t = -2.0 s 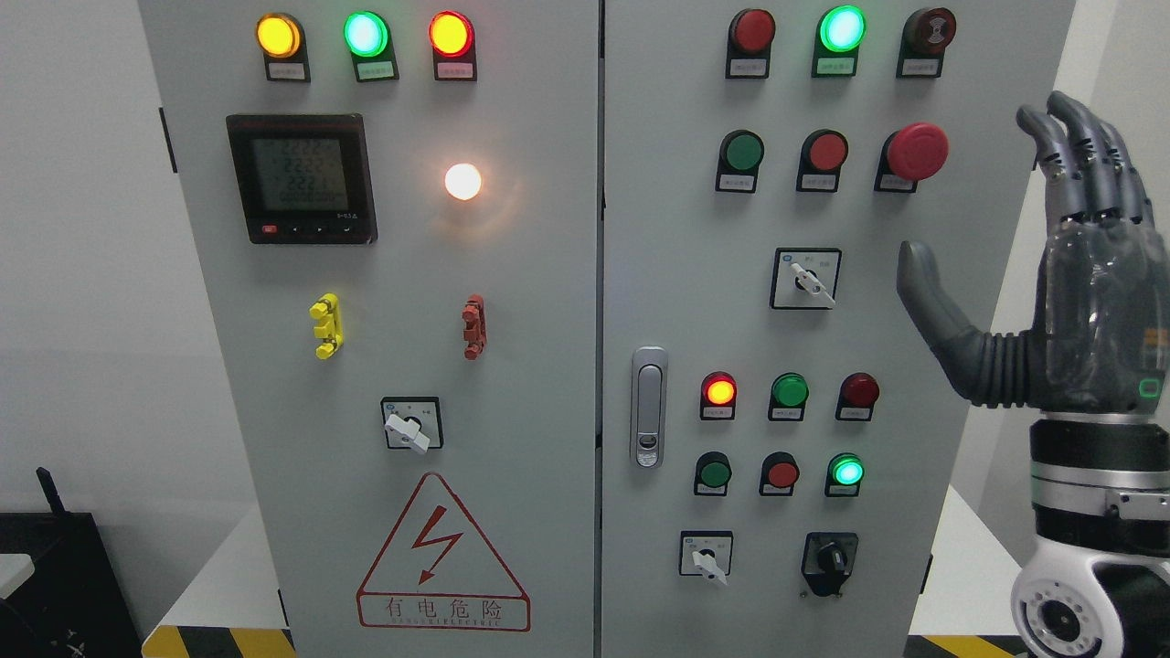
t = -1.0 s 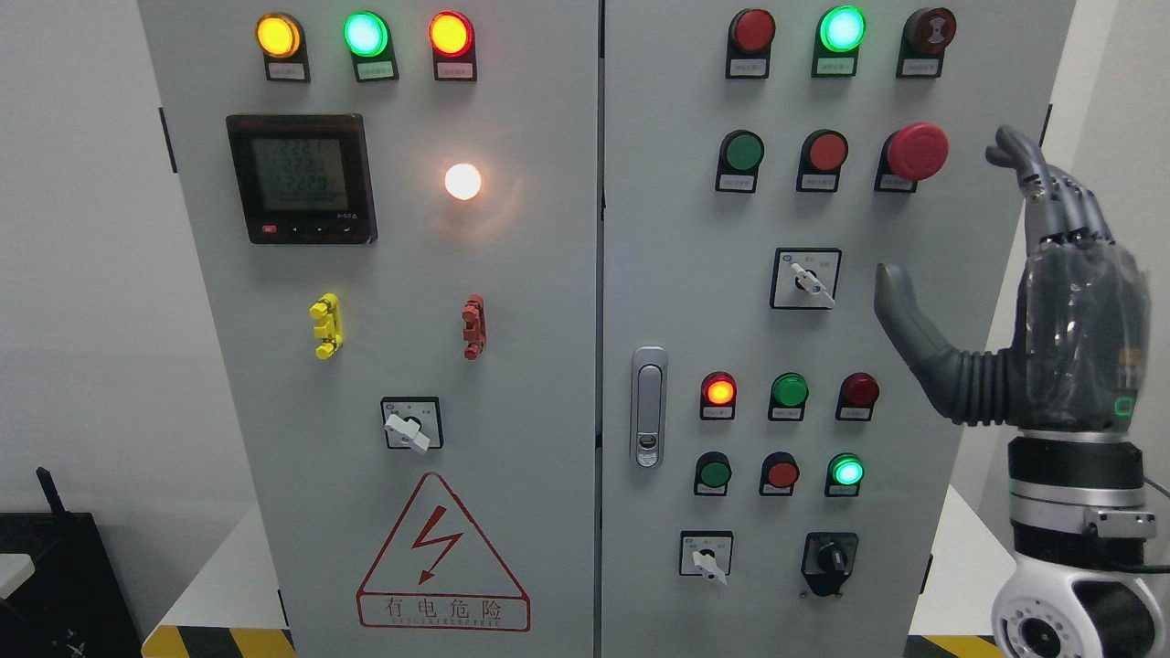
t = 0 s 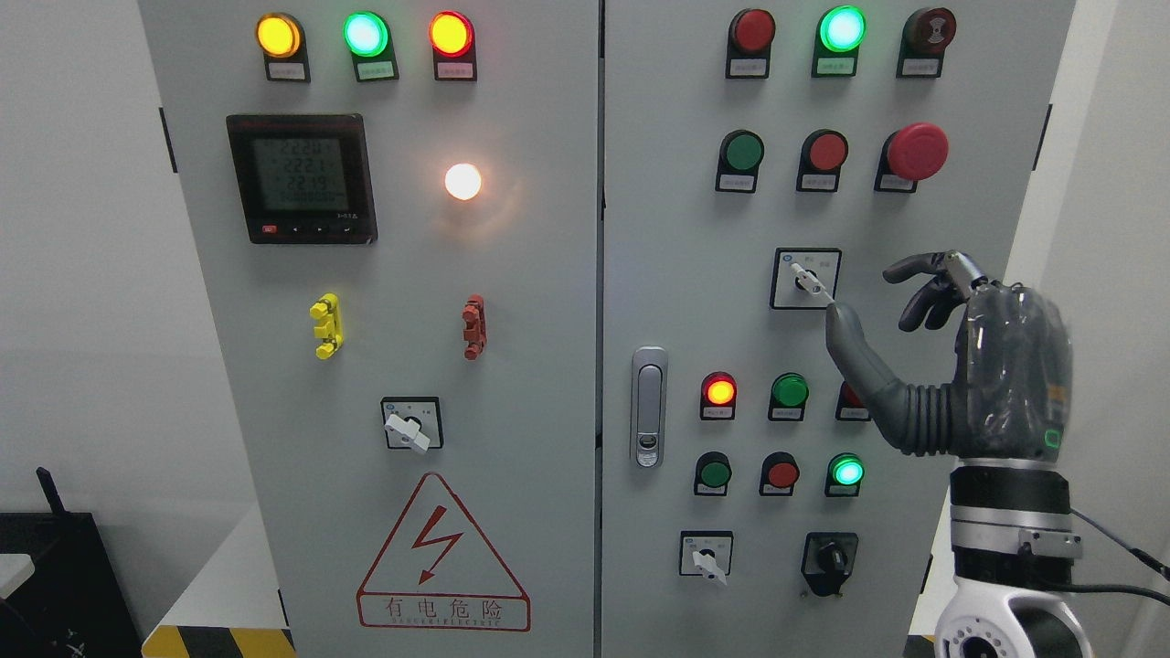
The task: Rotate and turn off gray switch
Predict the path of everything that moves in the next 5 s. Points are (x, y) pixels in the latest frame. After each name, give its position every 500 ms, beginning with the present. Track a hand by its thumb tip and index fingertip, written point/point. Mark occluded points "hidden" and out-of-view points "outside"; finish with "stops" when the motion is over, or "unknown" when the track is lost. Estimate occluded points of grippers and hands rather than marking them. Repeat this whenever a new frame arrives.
gray five-fingered robot hand: (837, 307)/(887, 276) (821, 301)/(871, 276) (804, 295)/(856, 276) (788, 289)/(841, 276) (787, 289)/(840, 277) (785, 289)/(838, 279) (785, 287)/(839, 279) (786, 282)/(840, 281) (780, 281)/(833, 281) (775, 281)/(823, 280) (775, 281)/(820, 280)

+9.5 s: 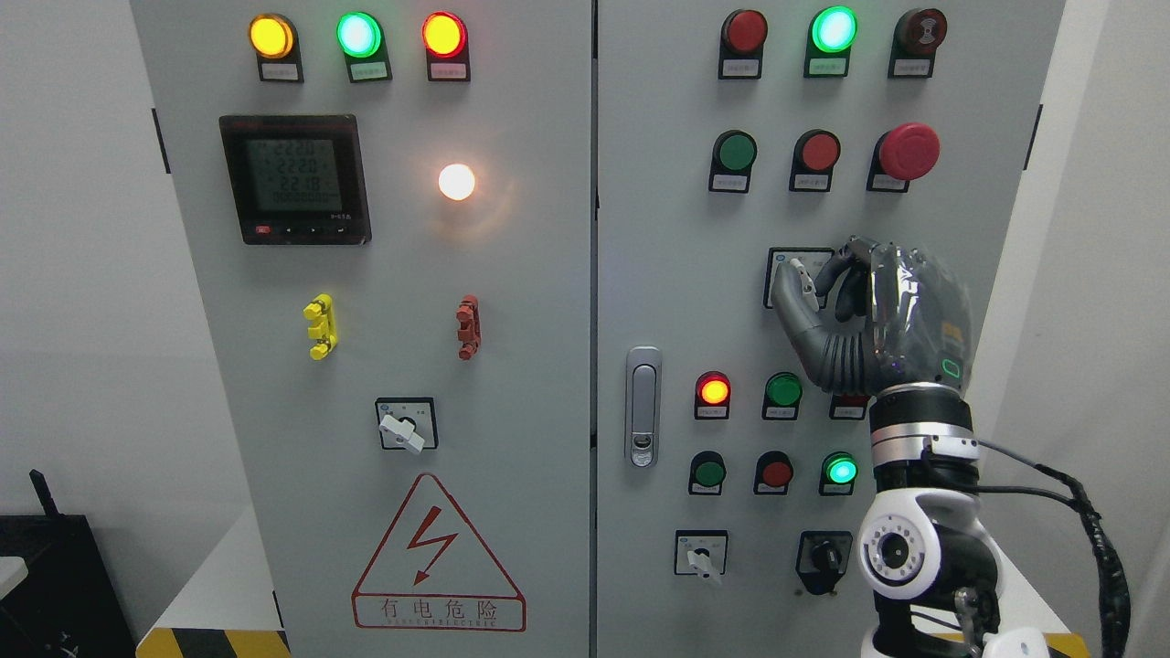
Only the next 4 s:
gray five-fingered robot hand: (786, 265)/(815, 289) (791, 264)/(816, 290) (793, 263)/(817, 291) (785, 270)/(817, 292) (781, 274)/(817, 294) (785, 273)/(820, 293) (791, 285)/(825, 292) (798, 318)/(831, 292) (805, 351)/(838, 292)

